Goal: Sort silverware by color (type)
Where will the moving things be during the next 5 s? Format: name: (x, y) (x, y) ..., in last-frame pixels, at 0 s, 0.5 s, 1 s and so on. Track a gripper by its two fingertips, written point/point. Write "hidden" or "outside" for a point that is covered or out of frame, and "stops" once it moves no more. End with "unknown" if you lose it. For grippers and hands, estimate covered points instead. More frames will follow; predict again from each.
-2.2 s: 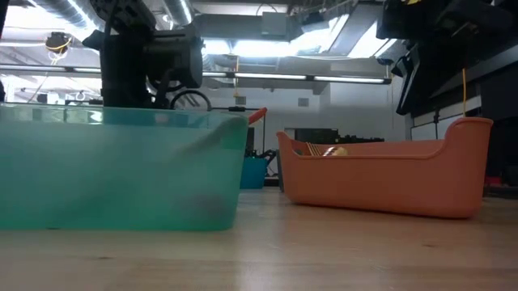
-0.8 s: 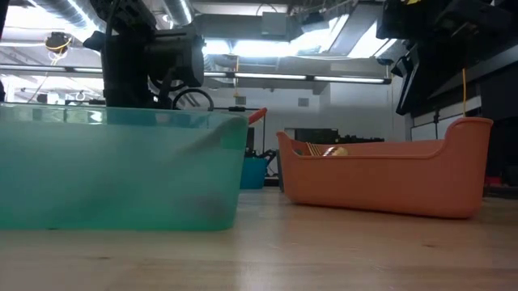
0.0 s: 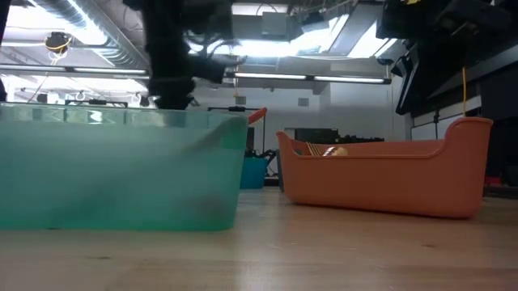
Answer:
silver metal utensil: hidden (227, 116) (223, 149) hidden hidden hidden hidden hidden hidden hidden hidden
robot's left gripper: (181, 139)/(181, 140) (222, 112)/(222, 112) (219, 139)/(219, 140) (218, 152)/(218, 153) (219, 153)/(219, 154) (220, 153)/(219, 154) (220, 152)/(219, 155) (220, 152)/(219, 155) (218, 122)/(217, 124) (197, 83)/(197, 82) (167, 85)/(163, 83)
robot's right gripper: (403, 112)/(399, 114) (395, 107)/(392, 109) (393, 105)/(389, 108) (393, 105)/(389, 108) (393, 105)/(389, 108) (393, 105)/(389, 108) (393, 106)/(389, 108) (393, 106)/(389, 108) (393, 106)/(390, 108) (386, 103)/(383, 105) (386, 103)/(383, 105)

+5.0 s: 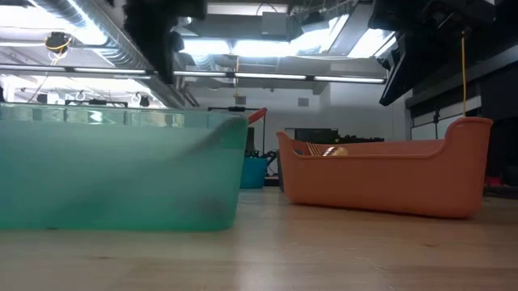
robot's left gripper: (171, 83)/(167, 80) (115, 150)/(109, 148) (90, 187)/(82, 187) (77, 195)/(67, 196) (96, 181)/(88, 181) (80, 181)/(70, 181) (69, 183)/(58, 184) (56, 196)/(44, 198) (55, 198)/(45, 200) (51, 199)/(49, 199) (71, 188)/(71, 188)

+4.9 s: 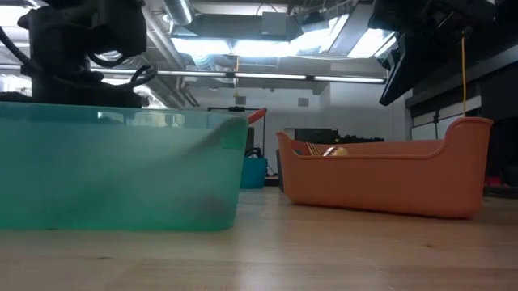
red-handled fork: hidden hidden (176, 112) (193, 40) (171, 85) (150, 129) (146, 157) (146, 157) (151, 180) (156, 203) (158, 212)
robot's left gripper: (68, 191)/(67, 191) (101, 169)/(101, 169) (162, 117)/(161, 117) (181, 54)/(181, 54) (133, 65)/(132, 65) (105, 150)/(102, 150) (95, 173)/(91, 173) (95, 173)/(92, 173) (98, 173)/(89, 173) (105, 172)/(84, 173) (103, 164)/(82, 164)

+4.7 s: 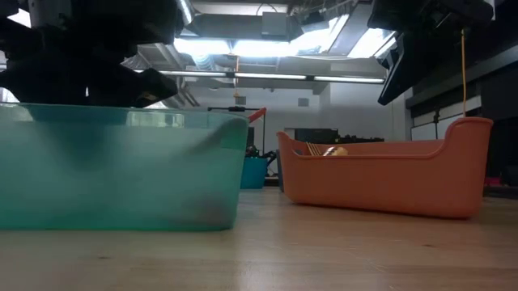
robot's left gripper: (107, 168)/(87, 168) (110, 140)/(90, 137) (159, 69)/(148, 64) (202, 73)/(201, 69) (232, 71)/(234, 67) (249, 71)/(249, 71) (252, 126)/(247, 129) (230, 172)/(222, 175) (228, 178)/(219, 181) (228, 190)/(219, 193) (221, 193)/(216, 194)

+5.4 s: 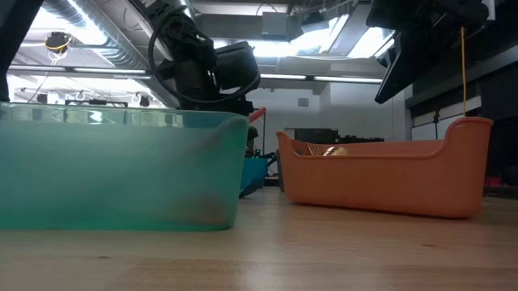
teal-handled fork: (228, 192) (230, 187) (233, 169) (261, 105) (287, 68) (298, 40) (303, 24) (304, 24) (305, 26) (308, 28) (314, 29)
robot's left gripper: (219, 193)/(218, 194) (228, 191)/(228, 192) (237, 166)/(236, 166) (268, 106)/(268, 105) (300, 49)/(301, 48) (307, 12)/(307, 12) outside outside outside outside outside
robot's right gripper: (380, 101)/(378, 103) (381, 100)/(378, 102) (388, 90)/(385, 93) (372, 83)/(371, 84) (343, 55)/(345, 58) (322, 20)/(326, 24) (301, 10)/(305, 14) (304, 14)/(309, 18) (296, 17)/(300, 22) stops

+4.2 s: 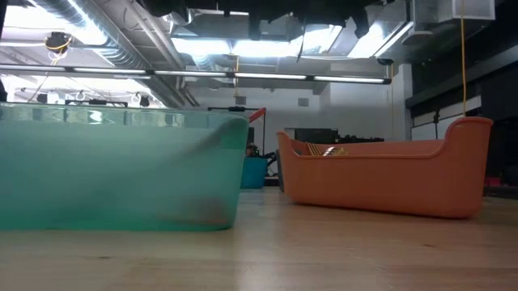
teal-handled fork: (305, 27) (311, 28) (316, 30) (322, 37) (327, 71) (333, 105) (340, 125) (349, 137) (358, 150) (361, 154) (361, 154)
robot's left gripper: outside outside (308, 1)/outside (301, 20)/(303, 15) (288, 46)/(291, 42) (281, 61)/(284, 58) stops
robot's right gripper: (295, 17)/(298, 21) (297, 19)/(297, 20) (299, 22)/(299, 22) (316, 28)/(316, 28) (331, 81)/(331, 81) (328, 118)/(328, 118) (337, 138)/(337, 138) (338, 159)/(338, 159) (339, 172)/(339, 172) (337, 172)/(335, 170) (337, 172)/(335, 170)

